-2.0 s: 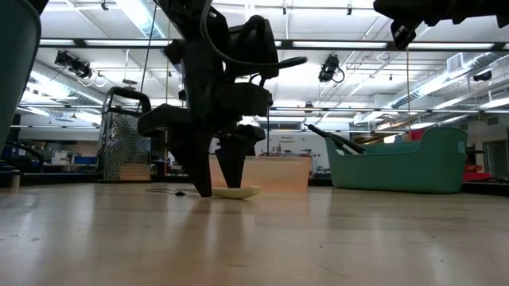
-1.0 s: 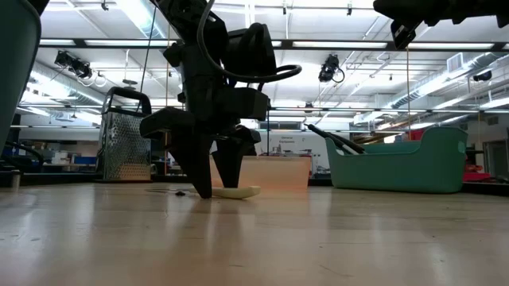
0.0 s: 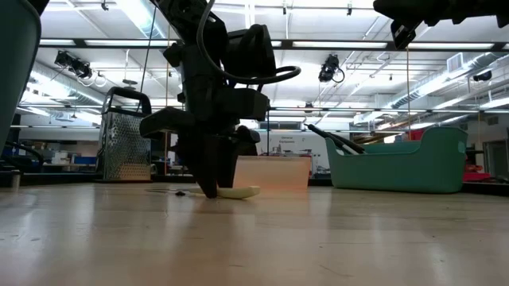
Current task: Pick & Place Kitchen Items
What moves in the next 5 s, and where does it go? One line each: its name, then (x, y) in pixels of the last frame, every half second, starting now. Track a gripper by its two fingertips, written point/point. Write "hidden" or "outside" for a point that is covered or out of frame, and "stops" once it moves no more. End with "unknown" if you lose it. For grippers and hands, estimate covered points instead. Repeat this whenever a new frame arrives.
knife with cream handle: (209, 192) (209, 192) (209, 192) (209, 192) (209, 192) (202, 163) (193, 126) (185, 90) (185, 66) (191, 57) (199, 52)
robot's left gripper: (223, 196)/(210, 198) (222, 196)/(211, 198) (221, 197)/(212, 198) (221, 196)/(213, 197) (223, 196)/(215, 197) (218, 171)/(211, 171) (212, 129)/(205, 128) (205, 85)/(198, 82) (207, 61)/(201, 58) (213, 53)/(210, 49) (222, 44)/(221, 41)
robot's right gripper: (373, 5)/(373, 6) (373, 5)/(373, 6) (373, 5)/(373, 6) (373, 5)/(373, 6) (374, 5)/(373, 6) (373, 2)/(373, 3) (373, 2)/(373, 2) (373, 0)/(372, 1) outside outside outside

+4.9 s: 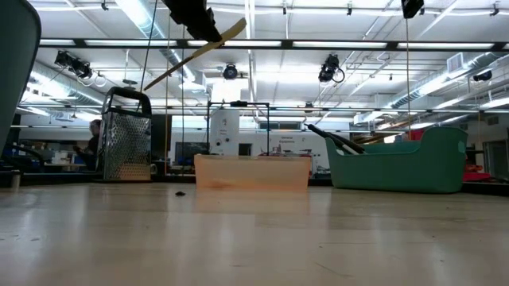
knife with cream handle: (198, 52) (202, 48) (204, 52) (206, 56) (208, 60) (220, 71) (231, 82) (241, 93) (240, 94) (240, 96) (243, 115)
robot's left gripper: (221, 45)/(220, 42) (225, 40)/(224, 37) (223, 50)/(224, 48) (217, 58)/(219, 56) (225, 52)/(226, 49) (230, 57)/(231, 54) (250, 77)/(252, 74) (255, 82)/(257, 80) (256, 83)/(258, 80) (255, 84)/(257, 82) (258, 106)/(260, 103)

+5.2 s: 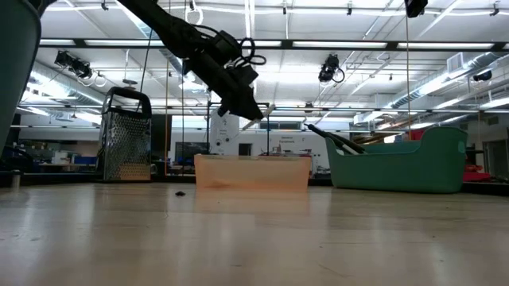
knife with cream handle: (245, 128) (247, 142) (245, 144) (245, 145) (245, 176) (247, 183) stops
robot's left gripper: (259, 118)/(261, 116) (261, 134)/(263, 132) (258, 137)/(261, 135) (257, 139)/(260, 138) (258, 139)/(261, 137) (258, 140)/(262, 137) (259, 126)/(264, 122) (270, 80)/(271, 78) (274, 35)/(274, 35) outside outside

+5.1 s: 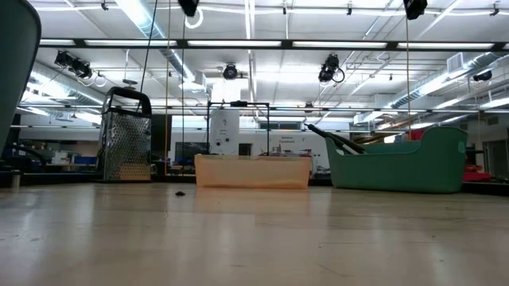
robot's left gripper: outside (166, 5)/(166, 5) (126, 28)/(126, 28) (107, 21)/(107, 21) (98, 37)/(98, 37) (109, 51)/(109, 51) stops

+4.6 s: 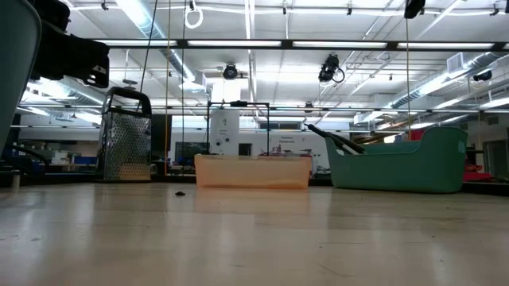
robot's right gripper: outside outside/(400, 0) (407, 23)/(406, 24) (407, 44)/(405, 45) (403, 69)/(402, 70) stops

